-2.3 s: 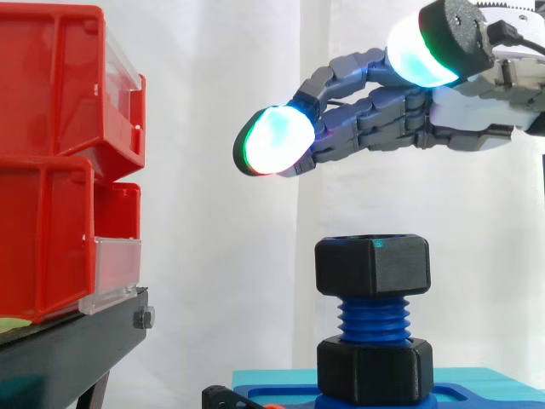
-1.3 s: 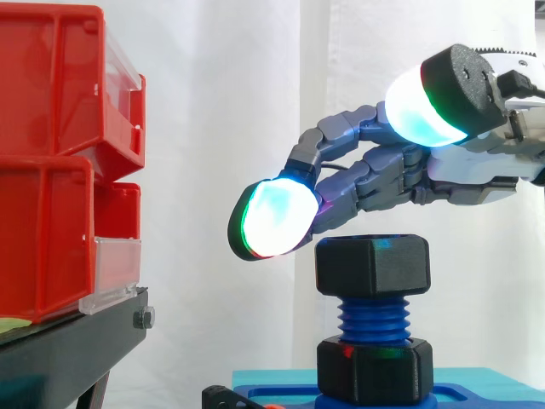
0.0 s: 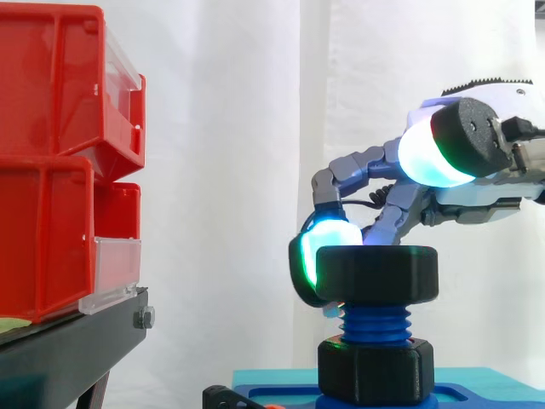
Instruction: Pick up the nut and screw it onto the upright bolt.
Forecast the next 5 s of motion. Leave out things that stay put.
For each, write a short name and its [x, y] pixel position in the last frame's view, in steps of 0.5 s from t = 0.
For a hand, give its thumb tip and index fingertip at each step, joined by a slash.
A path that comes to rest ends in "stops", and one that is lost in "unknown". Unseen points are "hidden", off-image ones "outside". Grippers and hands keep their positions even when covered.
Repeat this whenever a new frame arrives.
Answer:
five-fingered robot hand: [430, 155]/[324, 277] [430, 104]/[318, 220] [430, 53]/[312, 164] [449, 43]/[302, 156] [481, 62]/[289, 181] [492, 82]/[273, 203] [469, 106]/[253, 220] [466, 128]/[264, 242] [466, 161]/[290, 268] [460, 170]/[301, 272] [458, 192]/[339, 284]

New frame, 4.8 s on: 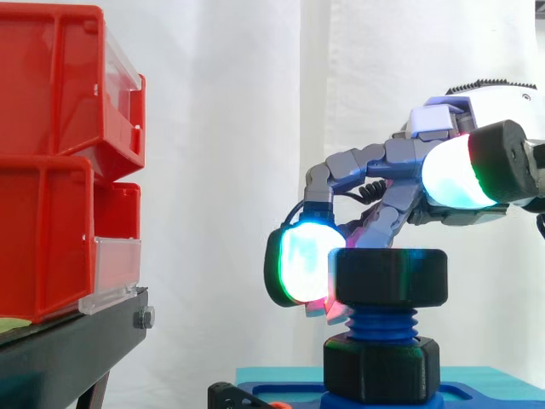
black hex nut: [387, 278] [375, 285] [375, 285] [375, 285] [375, 285] [375, 285] [375, 285] [375, 285] [375, 285] [380, 285] [380, 285]
five-fingered robot hand: [456, 174]/[310, 277] [462, 218]/[383, 294] [458, 177]/[342, 262] [454, 135]/[302, 230] [454, 114]/[269, 219] [460, 138]/[267, 232] [460, 136]/[271, 233] [465, 143]/[277, 242] [471, 149]/[284, 252] [463, 157]/[302, 260] [456, 166]/[319, 269]

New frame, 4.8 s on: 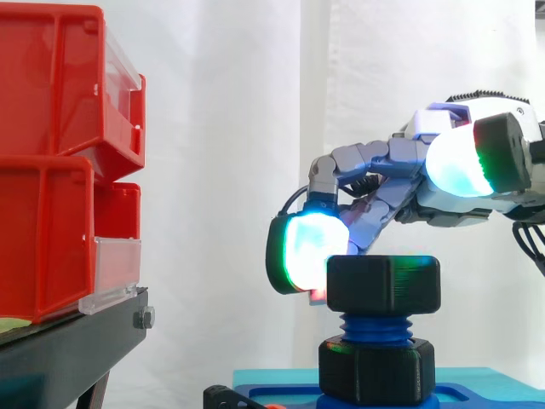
black hex nut: [383, 285] [376, 286] [370, 288] [370, 288] [370, 288] [372, 288] stops
five-fingered robot hand: [458, 162]/[313, 264] [453, 173]/[327, 277] [449, 183]/[341, 290] [457, 144]/[294, 233] [481, 162]/[300, 251] [477, 164]/[338, 256] [473, 166]/[376, 261] [462, 135]/[366, 236] [451, 64]/[299, 172] [495, 36]/[295, 148] [511, 72]/[291, 146]

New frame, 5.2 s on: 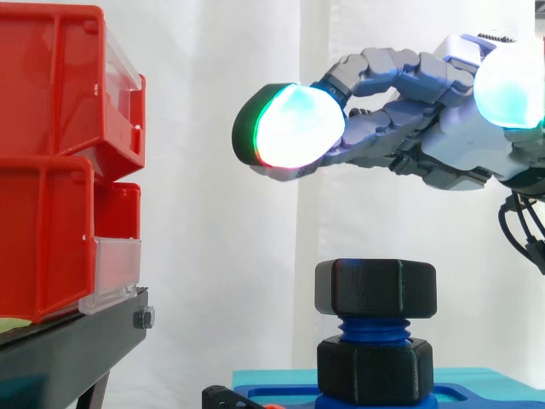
five-fingered robot hand: [508, 88]/[284, 136] [489, 153]/[274, 194] [480, 197]/[273, 236] [475, 216]/[281, 259] [467, 221]/[306, 273] [456, 220]/[330, 275] [441, 143]/[281, 187] [484, 94]/[276, 152] [487, 125]/[278, 192] [477, 157]/[283, 231] [468, 184]/[290, 266]

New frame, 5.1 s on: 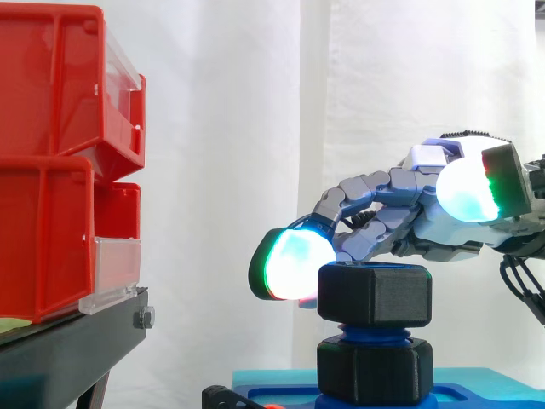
five-fingered robot hand: [466, 190]/[291, 273] [476, 197]/[291, 281] [485, 204]/[291, 289] [478, 205]/[330, 297] [468, 206]/[371, 279] [454, 140]/[320, 225] [475, 122]/[307, 211] [470, 157]/[298, 247] [462, 153]/[291, 238] [465, 168]/[295, 251] [468, 184]/[300, 263]

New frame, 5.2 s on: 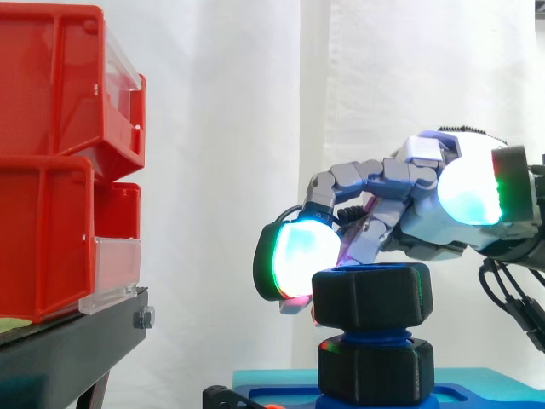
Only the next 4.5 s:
five-fingered robot hand: [469, 191]/[301, 268] [465, 188]/[333, 265] [451, 170]/[354, 242] [448, 112]/[301, 181] [464, 106]/[280, 166] [474, 136]/[287, 198] [475, 162]/[293, 226] [476, 189]/[298, 254] [473, 200]/[314, 265] [468, 200]/[339, 266]

